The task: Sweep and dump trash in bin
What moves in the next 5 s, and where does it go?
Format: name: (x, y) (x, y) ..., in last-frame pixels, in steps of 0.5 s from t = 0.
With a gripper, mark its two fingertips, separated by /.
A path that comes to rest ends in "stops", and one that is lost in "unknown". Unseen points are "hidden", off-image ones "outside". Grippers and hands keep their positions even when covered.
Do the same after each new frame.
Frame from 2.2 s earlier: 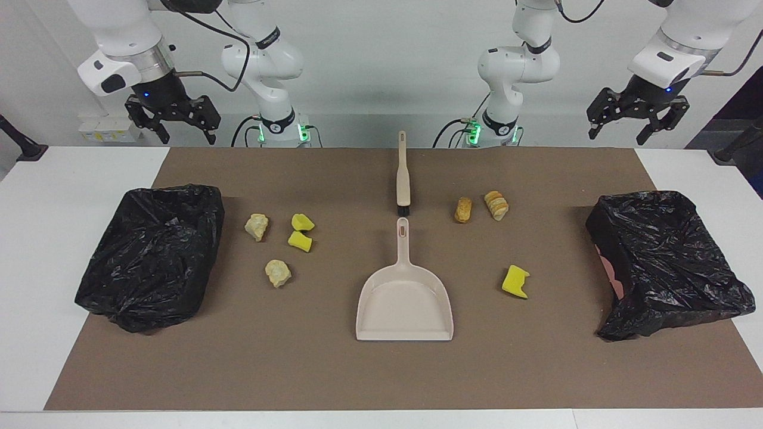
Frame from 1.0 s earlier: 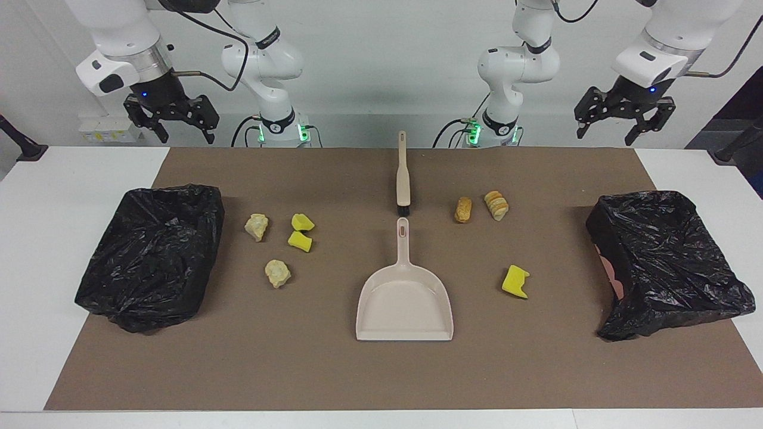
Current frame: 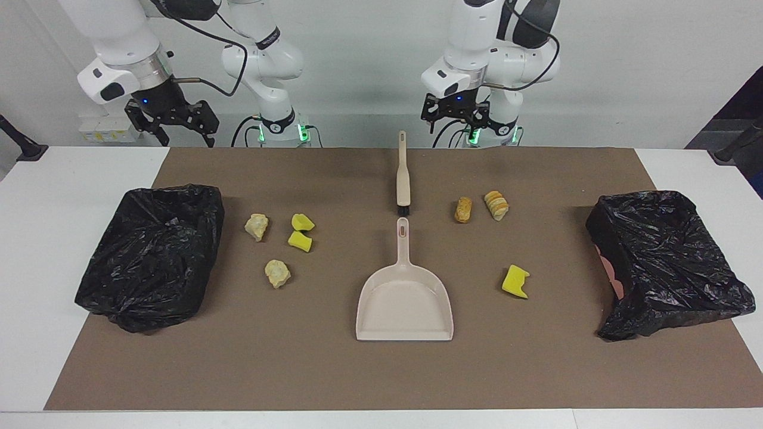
pale pink dustpan: (404, 298) (404, 298) (404, 298) (404, 298) (404, 298) (402, 298) (399, 300) (393, 290) (385, 271) (373, 249) (375, 229)
beige hand brush: (403, 180) (403, 180) (403, 180) hidden hidden hidden (438, 190) (500, 223) (545, 257) (564, 280) (555, 277)
robot's left gripper: (432, 132)/(467, 137) (400, 145)/(431, 149) (379, 150)/(407, 153) (383, 154)/(408, 157) (388, 155)/(409, 157) (395, 158)/(403, 159) (436, 162)/(445, 163) (506, 186)/(516, 188) (544, 219)/(554, 220) (553, 243)/(563, 244) (548, 243)/(558, 244)
robot's right gripper: (169, 144)/(211, 145) (201, 189)/(243, 187) (277, 222)/(316, 219) (350, 237)/(386, 236) (377, 245)/(410, 246) (388, 243)/(412, 243) (389, 246)/(400, 246) (388, 243)/(400, 241) (344, 226)/(353, 219) (313, 234)/(318, 224) (319, 232)/(319, 222)

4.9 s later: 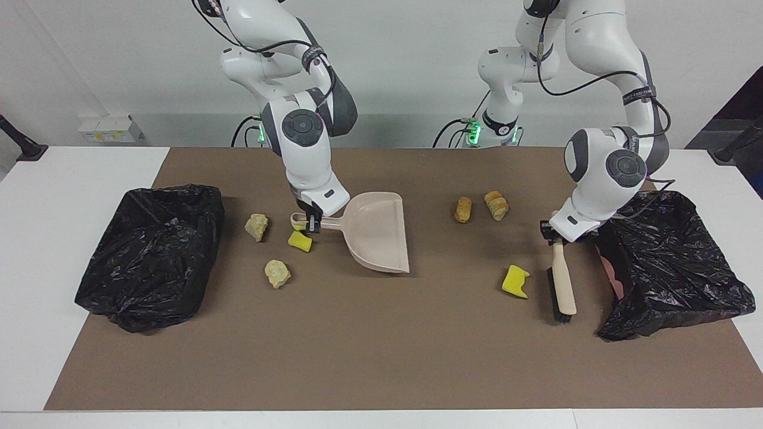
pale pink dustpan: (372, 230) (386, 224) (386, 232) (388, 235) (389, 236) (389, 236) (389, 236) (389, 236) (393, 238) (404, 236) (407, 238)
beige hand brush: (560, 280) (538, 268) (497, 247) (438, 225) (437, 218) (501, 199) (528, 189) (517, 192) (481, 202) (451, 204) (437, 209)
yellow sponge piece: (515, 281) (515, 281) (475, 258) (415, 240) (403, 241) (403, 241) (403, 241) (403, 241) (408, 243) (418, 240) (421, 242)
golden brown nugget: (463, 210) (463, 210) (463, 210) (463, 210) (463, 210) (463, 210) (463, 210) (461, 210) (449, 213) (444, 218) (452, 223)
striped croissant piece: (496, 205) (496, 205) (496, 205) (496, 205) (496, 205) hidden (496, 205) (493, 206) (466, 214) (459, 218) (467, 223)
robot's left gripper: (550, 243)/(560, 244) (533, 234)/(542, 235) (501, 216)/(510, 219) (440, 197)/(448, 199) (424, 187)/(433, 187) (483, 166)/(492, 164) (504, 161)/(511, 157) (492, 169)/(499, 165) (456, 181)/(462, 178) (427, 182)/(434, 180) (410, 185)/(418, 183)
robot's right gripper: (317, 231)/(318, 221) (335, 232)/(334, 222) (336, 234)/(336, 224) (337, 237)/(338, 227) (337, 237)/(338, 227) (337, 237)/(338, 227) (337, 237)/(338, 227) (336, 237)/(337, 227) (340, 237)/(341, 228) (350, 238)/(352, 229) (352, 237)/(354, 228)

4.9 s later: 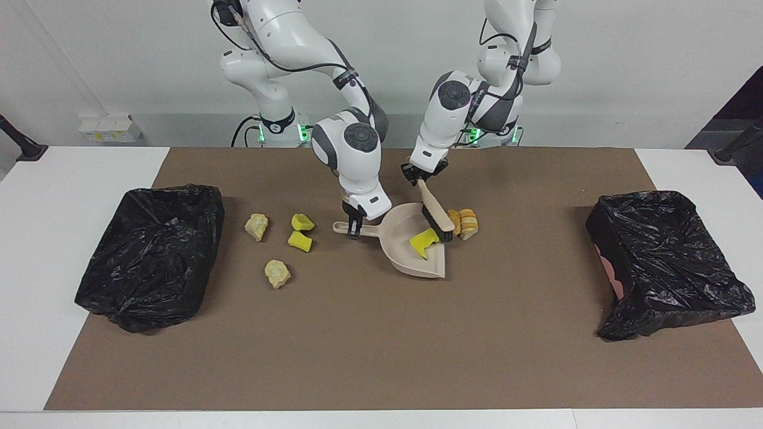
pale pink dustpan: (409, 238) (399, 237) (390, 235) (397, 232) (401, 231) (402, 231) (406, 238) (407, 243) (376, 237) (338, 220) (217, 200)
beige hand brush: (435, 209) (445, 213) (478, 209) (474, 209) (455, 207) (436, 202) (451, 201) (465, 198) (458, 190) (436, 182) (407, 166)
yellow sponge piece: (424, 242) (408, 243) (397, 242) (403, 238) (406, 237) (395, 241) (397, 247) (397, 253) (365, 251) (328, 234) (203, 216)
golden brown nugget: (452, 223) (452, 223) (452, 223) (445, 225) (430, 228) (416, 235) (418, 241) (419, 247) (388, 240) (351, 224) (228, 205)
striped croissant piece: (467, 223) (467, 223) (467, 223) (459, 224) (443, 226) (430, 229) (433, 236) (436, 242) (406, 232) (370, 214) (249, 197)
robot's left gripper: (409, 185)/(417, 184) (445, 178)/(454, 177) (471, 179)/(479, 178) (458, 184)/(466, 182) (423, 179)/(430, 179) (414, 173)/(423, 173) (431, 167)/(439, 166) (449, 165)/(458, 163) (434, 161)/(443, 160) (411, 145)/(418, 144) (397, 142)/(405, 142)
robot's right gripper: (355, 238)/(357, 229) (337, 234)/(339, 224) (335, 233)/(336, 224) (343, 234)/(343, 225) (347, 236)/(347, 227) (347, 236)/(347, 227) (349, 237)/(349, 228) (349, 248)/(350, 239) (305, 243)/(306, 232) (231, 218)/(234, 207) (149, 207)/(153, 196)

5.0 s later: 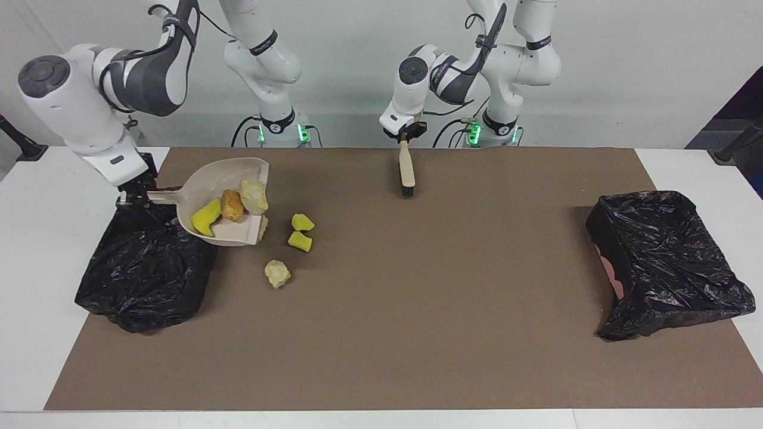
pale pink dustpan: (221, 200) (173, 201) (125, 209) (102, 218) (103, 215) (104, 207) (92, 197) (85, 192) (122, 200) (179, 213) (219, 236)
yellow sponge piece: (206, 216) (157, 214) (106, 217) (84, 224) (99, 223) (116, 216) (118, 208) (129, 213) hidden (156, 222) (156, 222)
golden brown nugget: (231, 205) (185, 204) (142, 212) (125, 224) (145, 230) (158, 235) (156, 237) (156, 237) hidden (156, 237) (156, 237)
striped croissant piece: (253, 197) (208, 197) (185, 216) (182, 231) (182, 231) (182, 231) (182, 231) (182, 231) (182, 231) hidden hidden
robot's left gripper: (397, 142)/(405, 142) (398, 143)/(406, 142) (395, 143)/(410, 143) (404, 158)/(434, 161) (473, 172)/(509, 177) (568, 153)/(613, 160) (590, 140)/(637, 147) stops
robot's right gripper: (155, 209)/(159, 197) (72, 198)/(77, 187) (27, 186)/(38, 176) (25, 184)/(37, 175) (21, 170)/(31, 160) (20, 164)/(30, 153) (10, 150)/(19, 139) (3, 144)/(12, 133) (40, 160)/(49, 149) (113, 186)/(121, 177) (158, 201)/(168, 193)

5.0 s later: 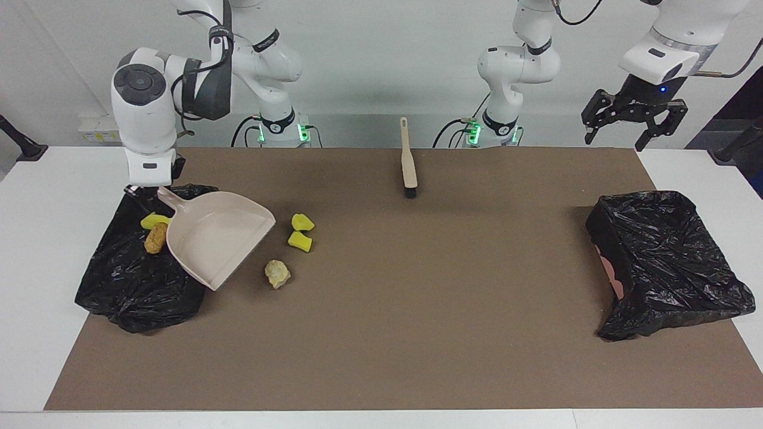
pale pink dustpan: (216, 234) (260, 261) (305, 256) (343, 266) (376, 276) (393, 282) stops
robot's left gripper: (590, 141)/(637, 147) (589, 141)/(636, 147) (590, 141)/(637, 147) (590, 141)/(637, 146) (591, 140)/(638, 146) (591, 140)/(638, 146) (570, 149)/(616, 156) (497, 194)/(539, 200) (417, 218)/(454, 223) (385, 223)/(418, 226) (386, 225)/(416, 228)
robot's right gripper: (153, 199)/(163, 191) (219, 211)/(231, 206) (290, 201)/(302, 200) (350, 205)/(361, 206) (384, 227)/(395, 227) (382, 222)/(413, 223) (371, 198)/(404, 201) (390, 161)/(419, 162) (388, 143)/(415, 143) (393, 146)/(407, 146) (396, 147)/(404, 147)

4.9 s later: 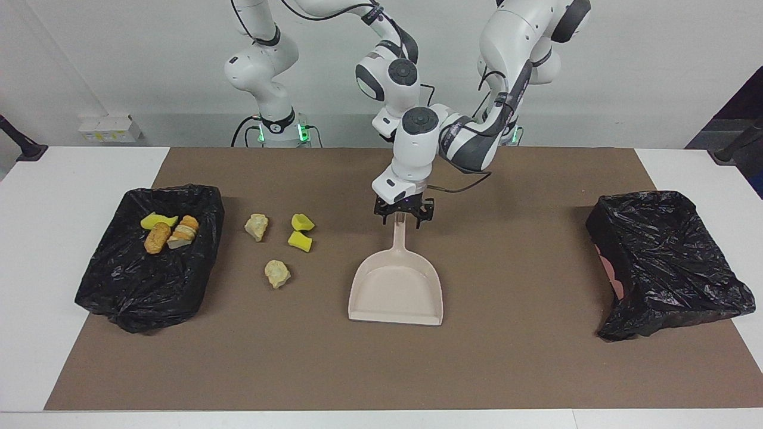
pale pink dustpan: (396, 284) (395, 284) (406, 278) (412, 268) (408, 253) (405, 244) stops
beige hand brush: hidden (372, 170) (315, 194) (270, 209) (249, 208) (259, 211) (299, 219) (345, 220) (367, 215) (303, 237) (264, 256)
pale bread chunk: (256, 226) (256, 226) (256, 226) (256, 226) (256, 226) (272, 227) (312, 230) (358, 227) (380, 222) (389, 221) (395, 220)
yellow and green sponge piece: (303, 222) (303, 222) (290, 229) (277, 236) (269, 238) (286, 239) (327, 241) (376, 242) (395, 240) (401, 240) (405, 241)
small yellow sponge piece: (300, 241) (300, 241) (293, 244) (286, 248) (281, 249) (293, 251) (324, 256) (354, 260) (361, 260) stops
robot's left gripper: (385, 223)/(416, 227) (395, 229)/(406, 230) (421, 226)/(432, 230) (451, 223)/(459, 230) (454, 218)/(459, 227) stops
robot's right gripper: (398, 146)/(405, 146) (372, 145)/(380, 147) (323, 170)/(331, 173) (270, 188)/(279, 191) (248, 180)/(257, 183) (258, 186)/(266, 188) (294, 198)/(302, 200) (345, 195)/(353, 195) (367, 185)/(376, 184) (296, 201)/(306, 202) (244, 231)/(254, 231)

